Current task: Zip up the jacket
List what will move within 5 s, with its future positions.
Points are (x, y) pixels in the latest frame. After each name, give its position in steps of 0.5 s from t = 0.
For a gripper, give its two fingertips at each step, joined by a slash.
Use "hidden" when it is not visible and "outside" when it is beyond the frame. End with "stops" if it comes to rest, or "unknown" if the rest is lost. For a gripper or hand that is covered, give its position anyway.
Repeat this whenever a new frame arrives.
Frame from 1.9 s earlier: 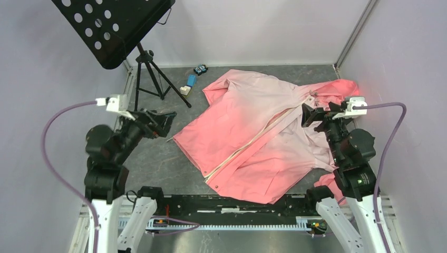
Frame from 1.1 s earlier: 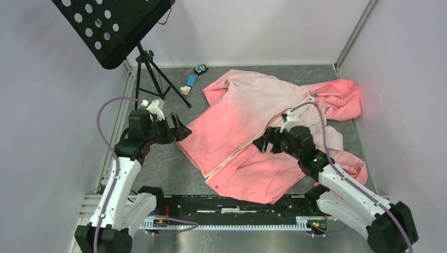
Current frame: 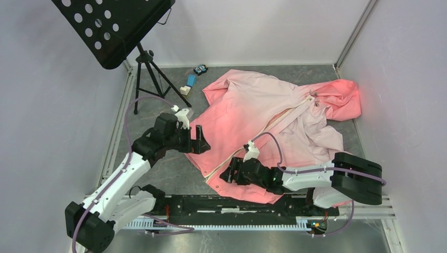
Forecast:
robot's left gripper: (194, 145)/(209, 147) (196, 148)/(211, 150) (204, 159)/(217, 159) (213, 159)/(223, 159) (219, 168)/(224, 168) (224, 169)/(224, 168) (226, 162)/(226, 162) (226, 161)/(226, 161) (227, 159)/(227, 159) (229, 160)/(229, 160) (230, 162)/(230, 162)
robot's right gripper: (222, 175)/(233, 176) (227, 172)/(230, 172) (232, 173)/(232, 173) (233, 173)/(233, 173) (233, 173)/(233, 173) (235, 174)/(235, 174) (235, 175)/(241, 170) (228, 176)/(235, 170) (224, 174)/(229, 171) (224, 170)/(228, 168) (224, 168)/(227, 166)

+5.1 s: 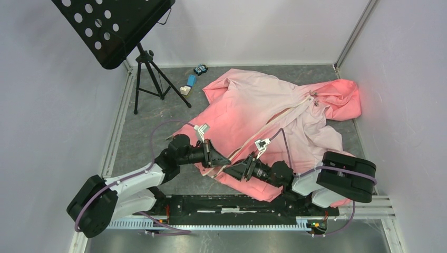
robot's left gripper: (231, 162)/(231, 162) (233, 162)/(233, 162) (234, 162)/(234, 162) (233, 163)/(233, 163) (226, 163)/(232, 162) (223, 168)/(226, 167) (218, 172)/(224, 172) (218, 157)/(228, 159) (227, 162)/(233, 163) (232, 164)/(232, 164) (233, 164)/(233, 164)
robot's right gripper: (224, 168)/(227, 166) (224, 167)/(227, 164) (226, 165)/(227, 164) (225, 169)/(226, 167) (229, 164)/(229, 164) (232, 165)/(232, 165) (236, 160)/(236, 160) (234, 165)/(234, 165) (232, 166)/(232, 166) (231, 167)/(232, 166) (229, 174)/(231, 171)

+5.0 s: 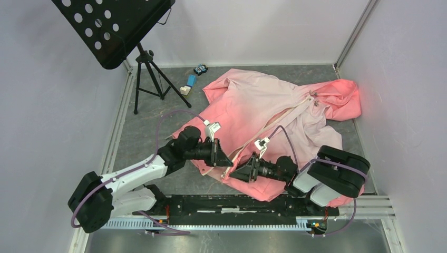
robot's left gripper: (233, 164)/(233, 164) (233, 163)/(233, 163) (232, 164)/(232, 164) (233, 163)/(233, 163) (234, 163)/(234, 163) (234, 163)/(234, 163) (220, 158)/(232, 162) (201, 156)/(216, 161) (199, 156)/(212, 164) (204, 158)/(215, 167) (207, 159)/(213, 164)
robot's right gripper: (229, 175)/(231, 172) (229, 172)/(231, 168) (227, 172)/(230, 170) (227, 171)/(230, 168) (228, 170)/(230, 167) (229, 168)/(229, 168) (233, 166)/(233, 166) (240, 164)/(240, 164) stops

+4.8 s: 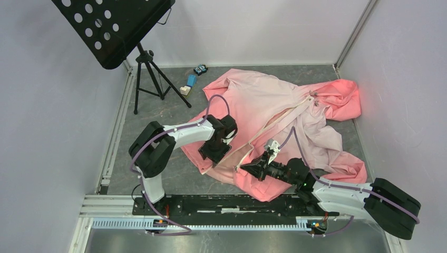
robot's left gripper: (205, 159)/(214, 166) (212, 157)/(212, 157) (220, 152)/(230, 156) (210, 156)/(213, 158) (206, 160)/(210, 163) (207, 162)/(212, 166) (207, 164)/(213, 168) (210, 165)/(211, 165) (214, 153)/(214, 153) stops
robot's right gripper: (241, 165)/(241, 165) (241, 165)/(241, 165) (242, 165)/(242, 165) (242, 165)/(242, 165) (243, 165)/(243, 165) (243, 165)/(243, 165) (242, 165)/(242, 165) (242, 165)/(242, 165) (240, 166)/(240, 166) (237, 165)/(237, 165) (228, 167)/(228, 167)

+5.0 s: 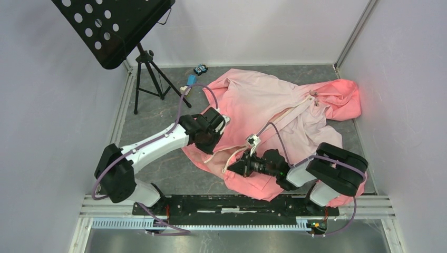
robot's left gripper: (211, 152)/(211, 152) (213, 141)/(213, 141) (213, 139)/(213, 139) (203, 152)/(219, 160) (202, 154)/(215, 163) (206, 155)/(213, 160) (211, 154)/(211, 154) (221, 142)/(221, 142) (214, 148)/(226, 152) (211, 150)/(220, 155) (214, 156)/(219, 159)
robot's right gripper: (229, 166)/(229, 166) (227, 158)/(227, 158) (226, 156)/(226, 156) (238, 161)/(238, 161) stops

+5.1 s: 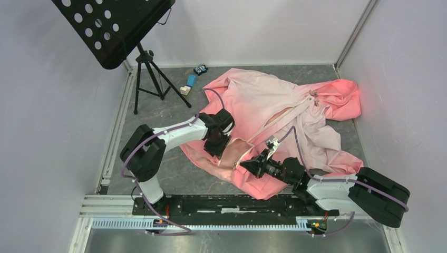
robot's left gripper: (214, 156)/(220, 159) (218, 157)/(218, 157) (220, 153)/(220, 153) (222, 156)/(222, 156) (222, 155)/(222, 155) (223, 155)/(223, 155) (223, 156)/(223, 156) (223, 157)/(223, 157) (217, 153)/(223, 156) (205, 156)/(219, 157) (210, 164)/(215, 158)
robot's right gripper: (241, 162)/(241, 162) (240, 163)/(240, 163) (235, 163)/(235, 163) (232, 162)/(232, 162) (231, 164)/(231, 164) (231, 164)/(231, 164) (231, 162)/(231, 162) stops

